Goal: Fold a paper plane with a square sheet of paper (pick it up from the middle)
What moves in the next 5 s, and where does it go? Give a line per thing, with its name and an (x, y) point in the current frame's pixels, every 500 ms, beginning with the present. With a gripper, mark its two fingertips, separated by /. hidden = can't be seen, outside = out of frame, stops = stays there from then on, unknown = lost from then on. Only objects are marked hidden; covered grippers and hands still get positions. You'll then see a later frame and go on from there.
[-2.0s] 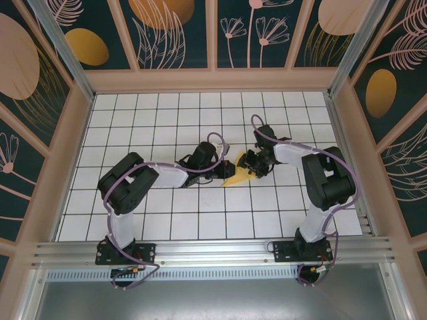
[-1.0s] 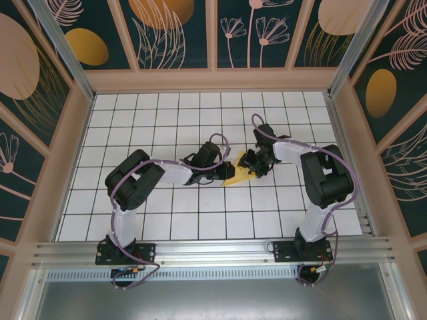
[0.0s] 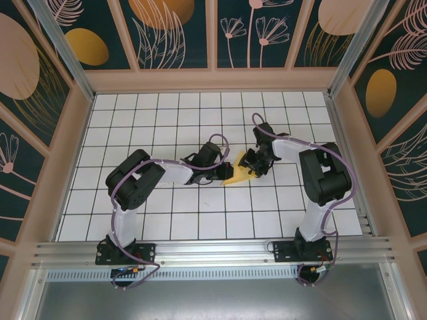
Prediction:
robot's right gripper: (242, 170)/(251, 175) (242, 170)/(251, 175) (241, 168)/(250, 174) (244, 153)/(251, 157) (239, 167)/(239, 167) (238, 171)/(239, 171) (239, 169)/(239, 169) (243, 165)/(243, 165) (241, 164)/(241, 164) (252, 157)/(252, 157) (257, 147)/(257, 148)

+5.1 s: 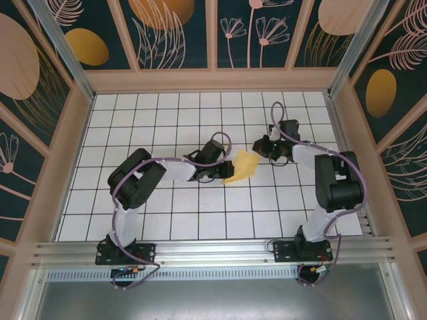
robot's left gripper: (231, 172)/(232, 172) (231, 172)/(232, 172) (231, 164)/(233, 164) (232, 170)/(233, 170) (234, 174)/(234, 174) (233, 176)/(234, 176) (231, 176)/(232, 176) (232, 179)/(232, 179) (229, 180)/(230, 180) (228, 181)/(229, 181) (233, 173)/(233, 173)
robot's right gripper: (253, 148)/(253, 148) (241, 166)/(241, 166) stops

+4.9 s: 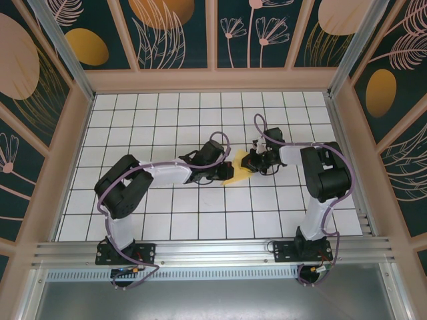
robot's left gripper: (232, 173)/(232, 173) (232, 176)/(232, 176) (228, 180)/(228, 180) (220, 186)/(221, 187) (228, 179)/(229, 179) stops
robot's right gripper: (241, 167)/(241, 167) (241, 167)/(241, 167) (241, 167)/(241, 167) (241, 167)/(241, 167) (240, 167)/(241, 167) (240, 166)/(240, 166) (232, 171)/(232, 171) (232, 176)/(232, 176) (232, 175)/(232, 175) (230, 175)/(230, 175) (240, 166)/(240, 166)

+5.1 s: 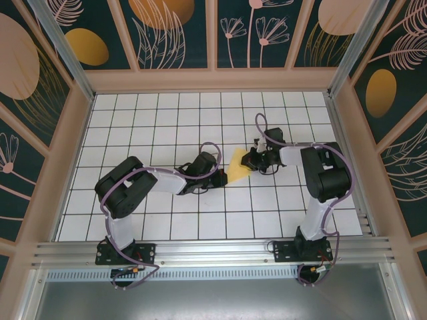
yellow folded paper: (239, 166) (239, 166) (238, 166) (238, 166) (238, 166) (231, 154) (223, 143) (216, 142) (204, 142) (196, 149) (195, 151)
robot's left gripper: (226, 181)/(226, 181) (226, 181)/(226, 181) (225, 169)/(230, 168) (213, 161)/(221, 159) (202, 160)/(214, 156) (194, 156)/(211, 150) (211, 155)/(218, 151) (216, 150)/(216, 150) (190, 141)/(191, 141) (188, 154)/(194, 155) (168, 146)/(186, 141)
robot's right gripper: (241, 164)/(242, 164) (252, 150)/(252, 150) (253, 144)/(260, 150) (242, 158)/(248, 164) (236, 160)/(239, 163) (228, 148)/(228, 148) (222, 139)/(222, 139) (221, 139)/(222, 140) (243, 131)/(252, 138) (251, 136)/(262, 143) (221, 150)/(226, 152)

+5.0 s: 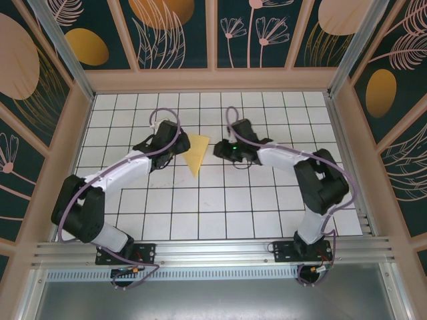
yellow folded paper: (195, 151) (197, 153) (202, 158) (209, 160) (213, 159) (219, 160) (219, 160) (218, 161) (213, 165) stops
robot's left gripper: (165, 146)/(183, 140) (149, 158)/(168, 148) (149, 158)/(169, 148) (152, 159)/(171, 147) (158, 158)/(176, 147) (168, 160)/(184, 149) (178, 160)/(192, 150) (193, 166)/(204, 156) (198, 173)/(207, 164) (200, 177)/(208, 169) (206, 175)/(211, 170)
robot's right gripper: (216, 152)/(220, 153) (187, 160)/(191, 161) (207, 170)/(211, 169) (206, 163)/(211, 164) (210, 168)/(215, 168) (220, 161)/(225, 161) (224, 160)/(228, 160) (221, 163)/(225, 164) (217, 166)/(221, 167) stops

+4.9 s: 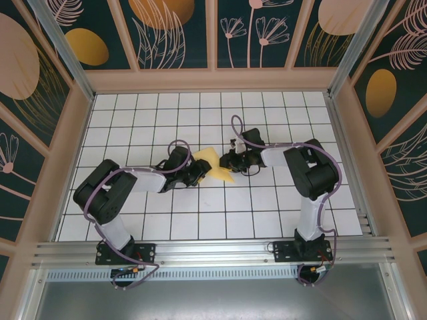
robot's left gripper: (204, 176)/(210, 169) (209, 170)/(209, 170) (210, 167)/(211, 167) (209, 169)/(209, 169) (208, 168)/(209, 168) (207, 168)/(208, 167) (190, 157)/(197, 149) (188, 162)/(195, 155) (196, 163)/(200, 158) (202, 167)/(206, 164) (203, 164)/(206, 161)
robot's right gripper: (219, 166)/(222, 167) (218, 161)/(226, 165) (226, 158)/(236, 156) (217, 179)/(225, 169) (213, 176)/(218, 169) (212, 169)/(213, 168) (209, 173)/(209, 173) (209, 171)/(209, 171) (211, 170)/(211, 170) (211, 172)/(212, 172) (213, 171)/(214, 171)

